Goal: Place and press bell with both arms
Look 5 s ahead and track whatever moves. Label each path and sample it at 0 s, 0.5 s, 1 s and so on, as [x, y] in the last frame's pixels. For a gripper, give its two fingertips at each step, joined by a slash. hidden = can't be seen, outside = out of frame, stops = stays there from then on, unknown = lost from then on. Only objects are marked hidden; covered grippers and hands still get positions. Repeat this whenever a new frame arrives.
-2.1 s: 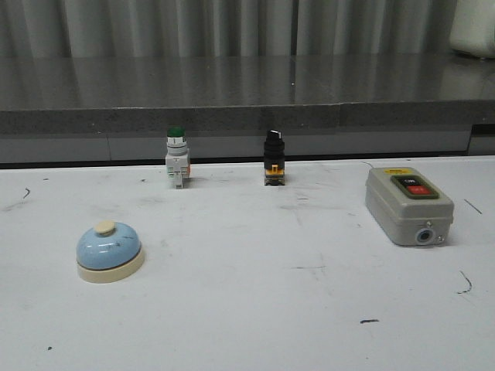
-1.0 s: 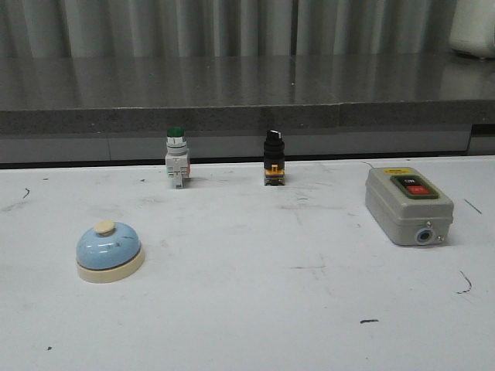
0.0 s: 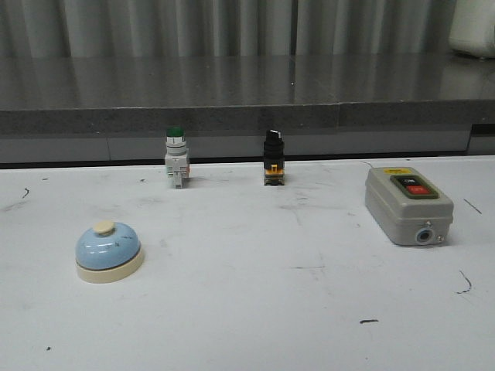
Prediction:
blue bell with cream base: [110, 252] [110, 252] [110, 252] [110, 252] [110, 251] [160, 242] [212, 234] stops
robot's left gripper: outside outside [2, 155]/[65, 160] [76, 232]/[130, 250] [93, 250]/[130, 263] [138, 213]/[172, 223] [203, 232]/[237, 246] [206, 203]/[250, 218] [77, 121]/[90, 122] outside outside

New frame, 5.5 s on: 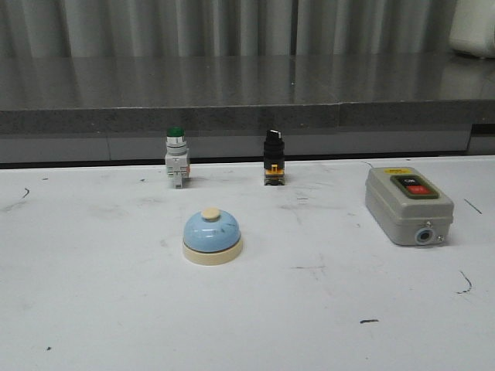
robot's right gripper: outside [358, 96]/[358, 96] [210, 159]/[210, 159] [209, 187]/[209, 187] [206, 132]/[206, 132] [438, 40]/[438, 40] outside stops

